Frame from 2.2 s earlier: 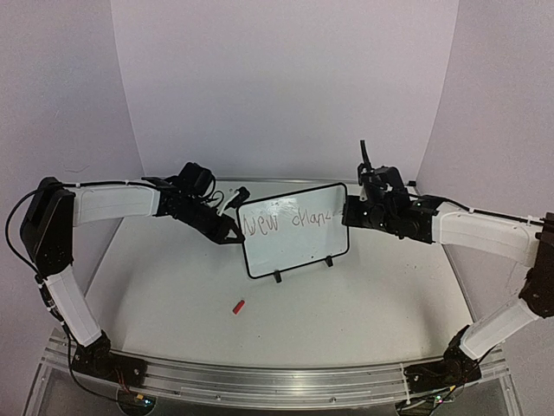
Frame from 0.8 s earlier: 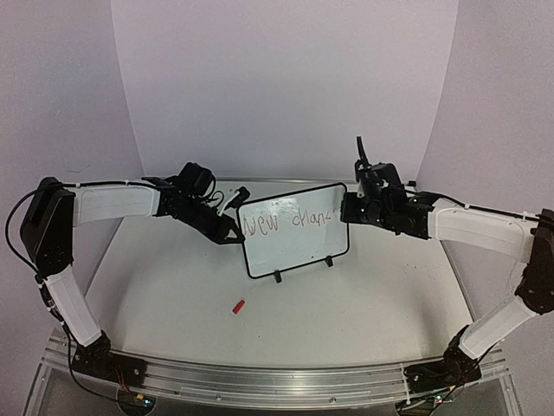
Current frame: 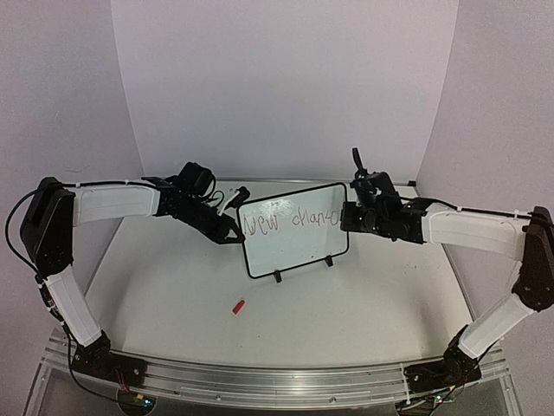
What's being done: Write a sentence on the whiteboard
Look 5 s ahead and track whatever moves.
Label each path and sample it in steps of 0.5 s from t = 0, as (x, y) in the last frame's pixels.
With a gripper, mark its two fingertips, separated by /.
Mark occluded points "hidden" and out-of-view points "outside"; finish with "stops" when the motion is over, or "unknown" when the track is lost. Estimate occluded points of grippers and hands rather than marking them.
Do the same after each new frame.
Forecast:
red whiteboard marker: (341, 219) (346, 211) (343, 214) (341, 217) (341, 216) (342, 212) (342, 211) (341, 211) (344, 209) (350, 206) (350, 209)
right gripper: (340, 222)/(341, 216) (346, 214)/(347, 208) (343, 217)/(344, 211) (340, 220)/(341, 214) (340, 219)/(341, 212) (341, 215)/(342, 209) (341, 214)/(342, 208) (341, 214)/(341, 208) (343, 212)/(344, 206) (350, 208)/(351, 202) (350, 212)/(351, 206)

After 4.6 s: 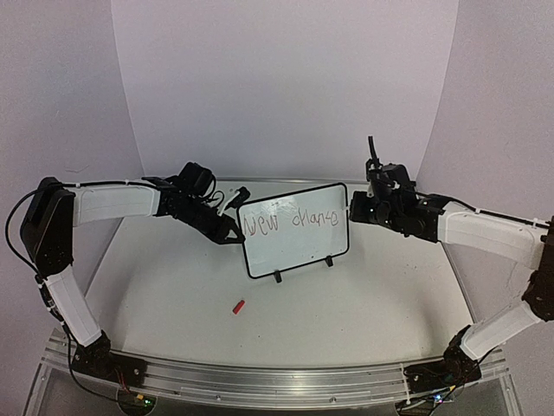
red whiteboard marker: (350, 208) (350, 209) (349, 210) (348, 211) (348, 214) (346, 220) (331, 225) (316, 231) (301, 236) (277, 247) (262, 249)
right gripper: (350, 211)/(351, 205) (350, 212)/(351, 206) (349, 213)/(350, 207) (348, 213)/(349, 207) (347, 217)/(348, 211) (345, 222)/(346, 216) (331, 227)/(332, 222) (317, 233)/(318, 227) (302, 238)/(303, 232) (278, 250)/(278, 244) (263, 252)/(263, 246)

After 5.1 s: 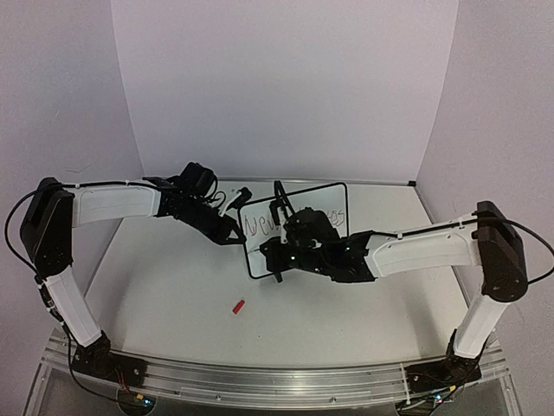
red whiteboard marker: (260, 249) (263, 249) (267, 243) (262, 242) (262, 248) (263, 254) (266, 257) (270, 244) (267, 245) (263, 248) (265, 252)
right gripper: (261, 251)/(261, 246) (263, 251)/(263, 246) (267, 245)/(267, 240) (263, 244)/(263, 239) (262, 250)/(262, 244) (263, 255)/(263, 250) (266, 258)/(266, 253) (270, 245)/(270, 240) (268, 246)/(268, 241) (264, 250)/(264, 245) (265, 254)/(265, 249)

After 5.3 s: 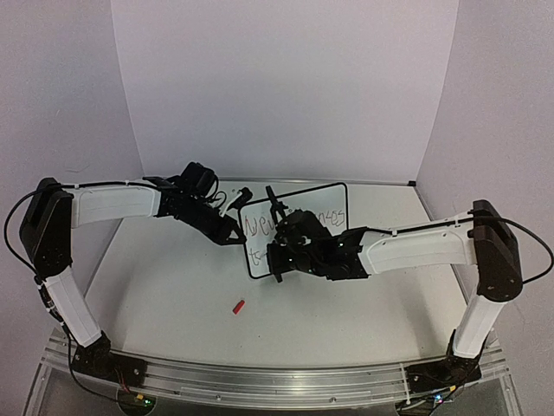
red whiteboard marker: (267, 253) (266, 252) (266, 250) (271, 244) (282, 238) (289, 238) (287, 242) (283, 246) (287, 249) (287, 238) (288, 241)
right gripper: (267, 255)/(267, 250) (266, 254)/(266, 249) (266, 252)/(266, 247) (271, 246)/(271, 240) (282, 239)/(282, 234) (289, 240)/(289, 235) (287, 244)/(287, 238) (283, 248)/(283, 243) (287, 250)/(287, 245) (287, 240)/(287, 235) (288, 242)/(288, 237)

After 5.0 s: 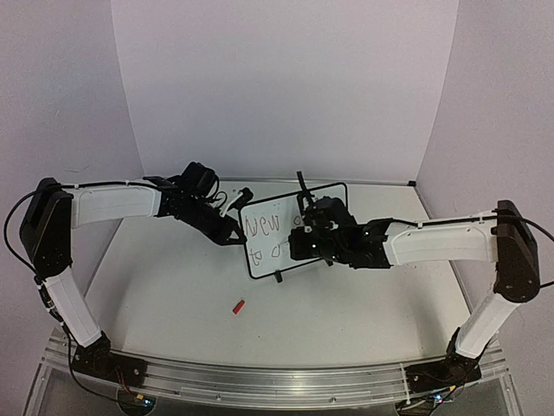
red whiteboard marker: (288, 241) (285, 256) (283, 260) (287, 245) (296, 240) (293, 245) (289, 250) (291, 245) (293, 239) (295, 240) (306, 234)
right gripper: (288, 243)/(288, 237) (285, 258)/(285, 253) (283, 262)/(283, 257) (287, 247)/(287, 242) (296, 242)/(296, 237) (293, 247)/(293, 241) (289, 251)/(289, 246) (291, 247)/(291, 242) (293, 242)/(293, 237) (295, 242)/(295, 236) (306, 236)/(306, 231)

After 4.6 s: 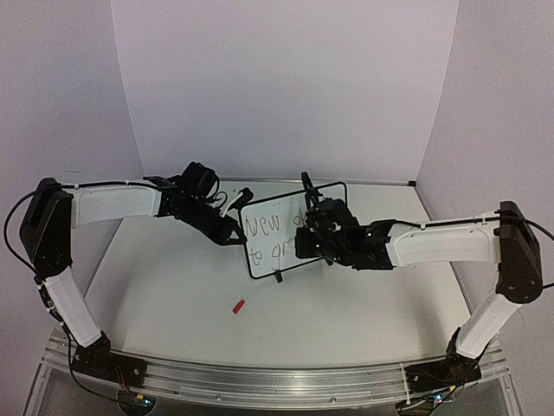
red whiteboard marker: (295, 240) (310, 232) (304, 236) (299, 238) (299, 241) (299, 240) (299, 237) (300, 235) (303, 230) stops
right gripper: (295, 242)/(295, 237) (310, 234)/(310, 229) (304, 238)/(304, 233) (299, 241)/(299, 236) (299, 243)/(299, 238) (299, 242)/(299, 237) (299, 239)/(299, 234) (300, 237)/(300, 232) (303, 232)/(303, 227) stops

